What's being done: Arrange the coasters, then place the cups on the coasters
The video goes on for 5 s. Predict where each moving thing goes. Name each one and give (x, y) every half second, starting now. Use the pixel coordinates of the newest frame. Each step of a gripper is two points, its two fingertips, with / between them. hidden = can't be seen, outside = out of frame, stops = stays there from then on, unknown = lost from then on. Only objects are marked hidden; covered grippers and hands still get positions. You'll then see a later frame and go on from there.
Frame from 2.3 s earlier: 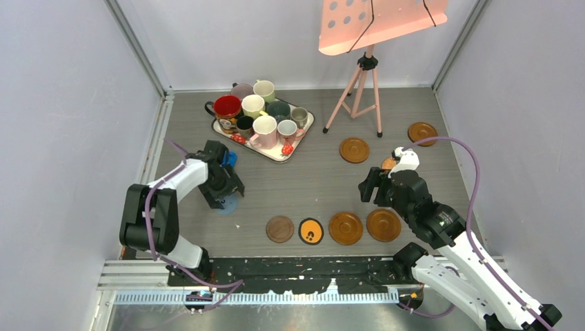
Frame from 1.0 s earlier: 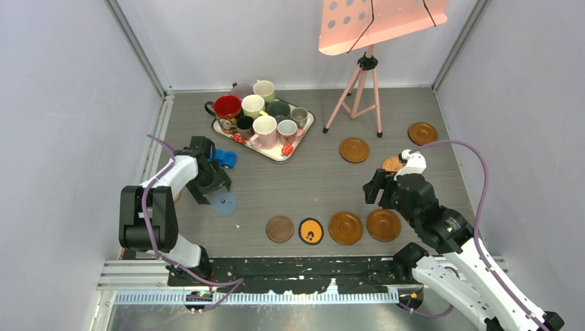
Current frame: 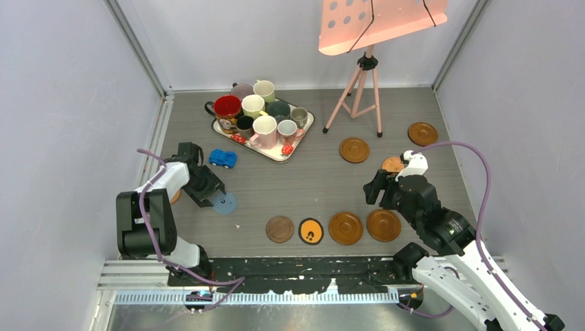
blue round coaster: (225, 203) (225, 203) (225, 203) (225, 203) (230, 204) (240, 205) (255, 201) (271, 195) (284, 191) (290, 190) (290, 190)
robot's left gripper: (212, 204)/(223, 193) (215, 200)/(224, 190) (206, 198)/(210, 193) (208, 201)/(211, 197) (215, 204)/(218, 199) (225, 206)/(229, 200) (241, 206)/(246, 200) (256, 195)/(262, 190) (273, 193)/(280, 189) (273, 193)/(283, 189) (275, 183)/(286, 179)

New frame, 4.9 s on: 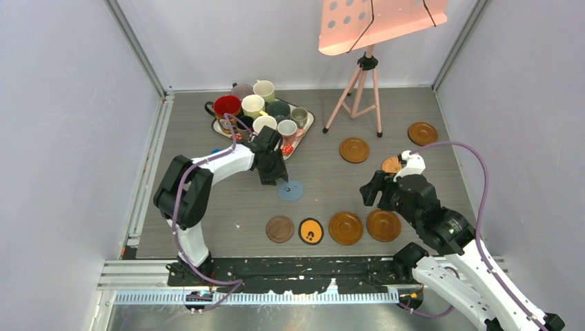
blue round coaster: (290, 190) (290, 190) (293, 191) (293, 191) (293, 191) (294, 192) (299, 194) (303, 196) stops
robot's left gripper: (275, 182)/(286, 179) (280, 183)/(291, 180) (289, 187)/(300, 184) (288, 189)/(300, 186) (276, 179)/(287, 177) (282, 184)/(293, 182) (289, 188)/(300, 186) (293, 192)/(304, 191) (297, 181)/(308, 180) (300, 183)/(311, 182) (304, 185)/(315, 184)

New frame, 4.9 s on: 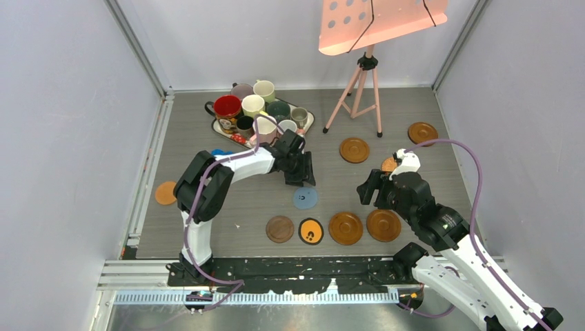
robot's left gripper: (303, 185)/(314, 183) (300, 186)/(313, 184) (287, 190)/(302, 189) (293, 195)/(308, 194) (295, 196)/(310, 194) (281, 191)/(297, 189) (212, 168)/(233, 153) (170, 181)/(181, 160) (171, 188)/(179, 168) (185, 190)/(192, 172) (185, 183)/(188, 173)

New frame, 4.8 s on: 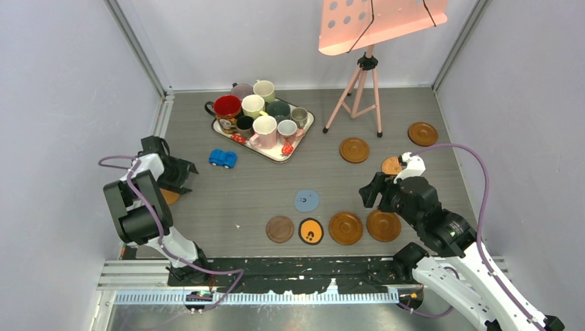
robot's left gripper: (190, 189)/(195, 173) (169, 184)/(171, 178) (170, 195)/(171, 190) (180, 196)/(181, 191) (165, 194)/(167, 190) (166, 198)/(168, 195) (172, 200)/(174, 196) (182, 193)/(184, 189) (167, 198)/(169, 194) (171, 194)/(173, 190) (179, 195)/(180, 192)

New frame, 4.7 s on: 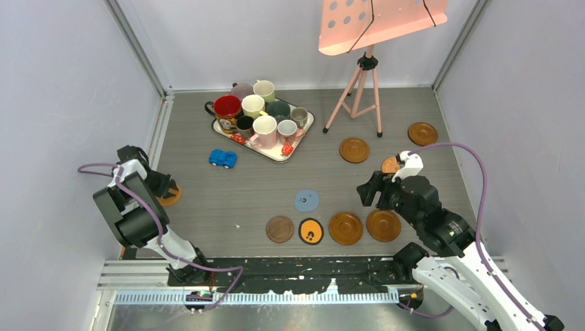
robot's left gripper: (174, 194)/(175, 190) (178, 194)/(180, 191) (169, 189)/(170, 186) (174, 195)/(175, 193) (182, 202)/(183, 199) (174, 197)/(176, 194) (171, 194)/(172, 191) (179, 195)/(181, 192) (176, 186)/(178, 183) (173, 190)/(175, 186) (179, 193)/(181, 189)

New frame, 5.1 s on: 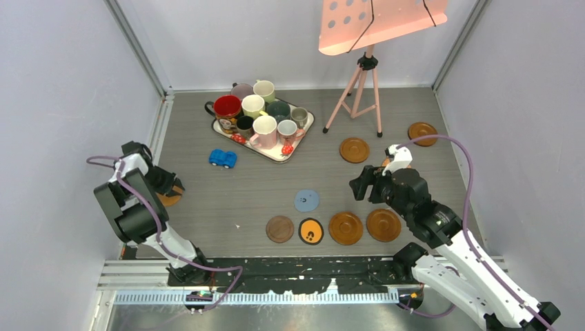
plain orange coaster: (168, 194) (168, 194) (168, 194) (168, 194) (168, 194) (168, 194) (168, 194) (170, 192) (178, 192) (191, 195) (204, 197)
robot's left gripper: (180, 193)/(182, 189) (154, 194)/(160, 187) (151, 206)/(165, 191) (151, 206)/(165, 193) (152, 207)/(162, 198) (161, 200)/(171, 191) (170, 192)/(180, 181) (175, 187)/(182, 171) (184, 182)/(187, 166) (194, 184)/(198, 168) (204, 195)/(210, 180)
robot's right gripper: (351, 182)/(372, 181) (330, 181)/(347, 180) (338, 180)/(354, 180) (340, 181)/(356, 181) (341, 182)/(357, 181) (323, 175)/(337, 176) (296, 175)/(310, 175) (298, 173)/(313, 173) (302, 173)/(317, 173) (305, 173)/(320, 174) (317, 181)/(332, 181)

